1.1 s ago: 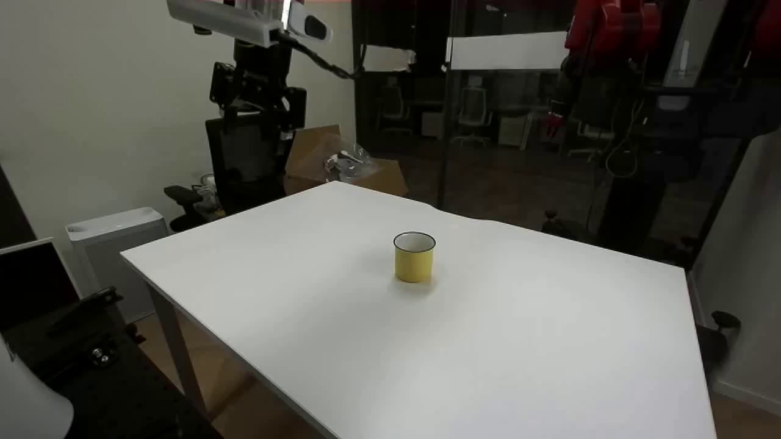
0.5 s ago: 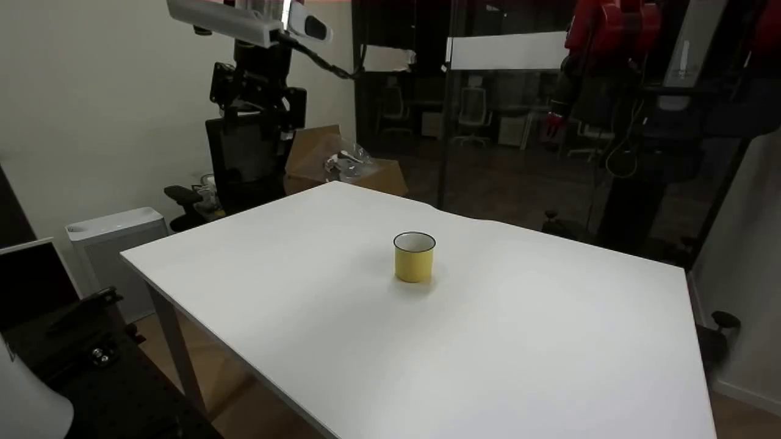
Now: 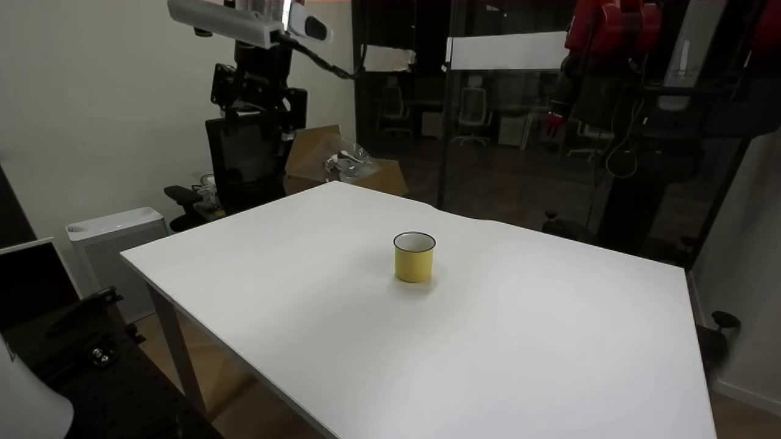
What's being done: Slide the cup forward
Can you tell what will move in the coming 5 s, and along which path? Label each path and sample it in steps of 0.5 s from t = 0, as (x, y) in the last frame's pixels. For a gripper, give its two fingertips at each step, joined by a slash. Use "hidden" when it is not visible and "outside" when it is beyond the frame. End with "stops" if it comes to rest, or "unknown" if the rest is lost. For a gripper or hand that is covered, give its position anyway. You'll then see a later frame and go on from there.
gripper: (280, 153)/(235, 137) (343, 147)/(300, 145) (348, 150)/(305, 149) (348, 150)/(305, 149) (349, 148)/(307, 148) (387, 142)/(346, 145) (393, 158)/(354, 156) (411, 181)/(372, 178) (426, 216)/(388, 210) (421, 227)/(384, 221) (422, 242)/(386, 236)

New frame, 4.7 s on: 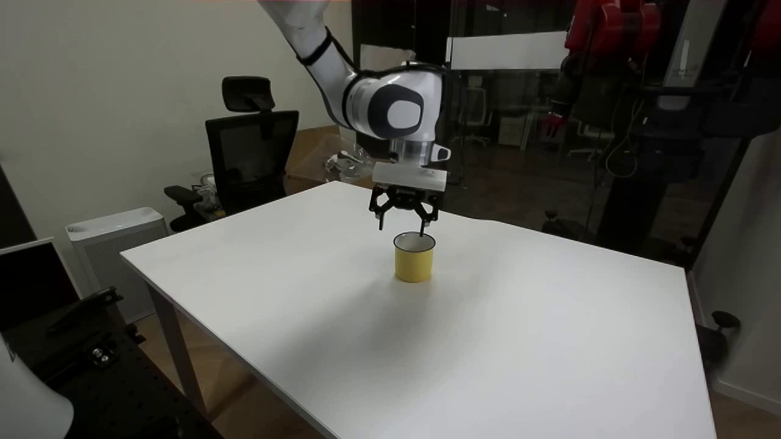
yellow mug: (414, 257) (414, 257) (418, 257) (423, 252) (411, 242) (393, 230) (389, 219) (390, 212) (392, 215) stops
gripper: (420, 234)/(384, 229) (421, 247)/(387, 242) (414, 250)/(398, 248) (410, 248)/(406, 247) (398, 239)/(394, 238) (382, 228)/(378, 228) (375, 219)/(372, 220) (381, 207)/(377, 208) (381, 213)/(378, 213) (381, 217)/(377, 217) (391, 214)/(372, 214)

